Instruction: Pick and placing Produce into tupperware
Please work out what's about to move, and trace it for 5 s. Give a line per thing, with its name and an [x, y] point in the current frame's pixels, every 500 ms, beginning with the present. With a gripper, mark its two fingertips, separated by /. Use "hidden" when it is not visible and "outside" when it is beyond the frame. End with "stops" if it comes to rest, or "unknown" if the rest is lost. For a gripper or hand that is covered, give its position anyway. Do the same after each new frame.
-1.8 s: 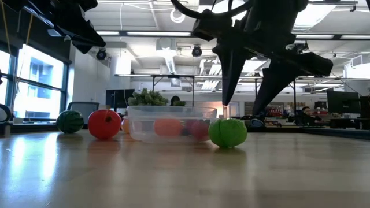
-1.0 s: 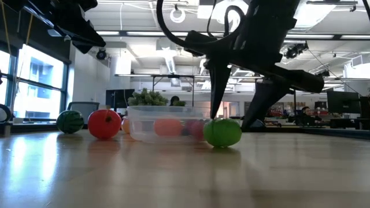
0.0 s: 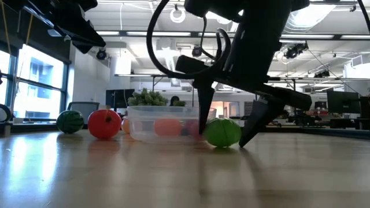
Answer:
green apple: [223, 132] [223, 132] [223, 132] [223, 132] [223, 132] [224, 132] [224, 132] [224, 132] [209, 115] [194, 97] [186, 89]
robot's right gripper: [202, 134]/[240, 146] [201, 134]/[239, 146] [202, 134]/[239, 146] [203, 134]/[240, 145] [204, 135]/[239, 145] [205, 135]/[239, 145] [206, 135]/[237, 144] [208, 135]/[239, 144] [222, 120]/[254, 131] [183, 77]/[206, 93] [171, 91]/[193, 104]

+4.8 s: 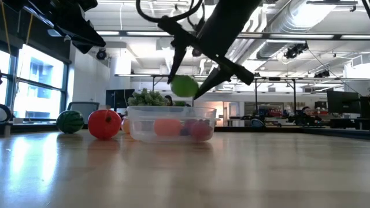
green apple: [184, 86] [189, 93] [193, 100] [195, 108] [193, 108] [188, 116] [182, 126] stops
robot's right gripper: [171, 84]/[193, 97] [174, 95]/[197, 107] [178, 98]/[202, 110] [181, 108]/[205, 119] [178, 107]/[202, 118] [174, 105]/[203, 118] [165, 83]/[192, 100] [199, 56]/[215, 60] [197, 63]/[211, 66] [244, 100]/[252, 97] [254, 68]/[257, 70]

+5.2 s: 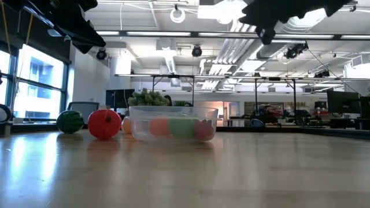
robot's left gripper: [105, 46]/[103, 43] [105, 46]/[103, 43] [105, 45]/[103, 42] [111, 35]/[109, 32] [114, 31]/[113, 28] [86, 67]/[88, 66] [73, 69]/[76, 69] [79, 84]/[82, 84] [72, 97]/[76, 97] [68, 100]/[72, 101] [69, 101]/[73, 102]
robot's right gripper: [240, 17]/[239, 23] [253, 56]/[252, 59] stops

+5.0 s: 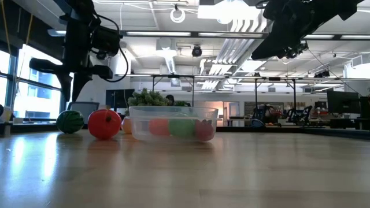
robot's left gripper: [69, 101]/[73, 102] [67, 103]/[78, 103] [62, 112]/[86, 113] [58, 113]/[89, 114] [57, 121]/[88, 121] [59, 126]/[90, 127] [58, 126]/[89, 127] [59, 125]/[89, 127] stops

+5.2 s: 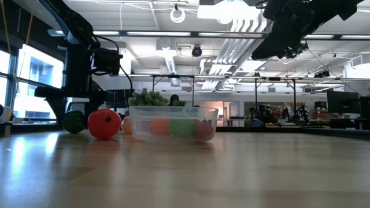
small striped watermelon: [75, 122] [73, 122] [72, 122] [72, 122] [72, 122] [71, 122] [74, 118] [92, 98] [110, 78] [133, 77] [154, 95]
robot's left gripper: [63, 125]/[87, 127] [64, 125]/[86, 127] [63, 125]/[87, 127] [63, 124]/[85, 127] [63, 125]/[84, 127] [63, 125]/[83, 128] [63, 125]/[83, 128] [70, 119]/[90, 118] [101, 90]/[119, 85] [139, 71]/[156, 61] [155, 104]/[175, 95]

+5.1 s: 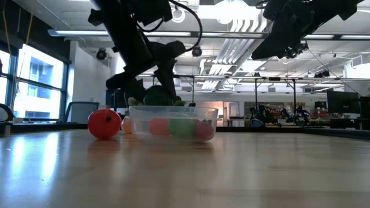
green apple: [182, 126] [177, 126] [172, 126] [170, 126] [171, 127] stops
small striped watermelon: [158, 99] [158, 107] [158, 114] [160, 120] [162, 123] stops
clear plastic tupperware: [174, 124] [170, 124] stops
orange tangerine: [162, 127] [154, 127] [146, 127] [141, 127] stops
dark red fruit: [203, 131] [199, 130] stops
robot's left gripper: [154, 107]/[175, 99] [155, 117]/[176, 111] [153, 121]/[175, 115] [153, 121]/[178, 113] [164, 117]/[184, 106] [156, 81]/[176, 74] [125, 78]/[155, 73] [117, 90]/[147, 90] [121, 100]/[148, 100] [119, 115]/[146, 115] [118, 121]/[146, 120]

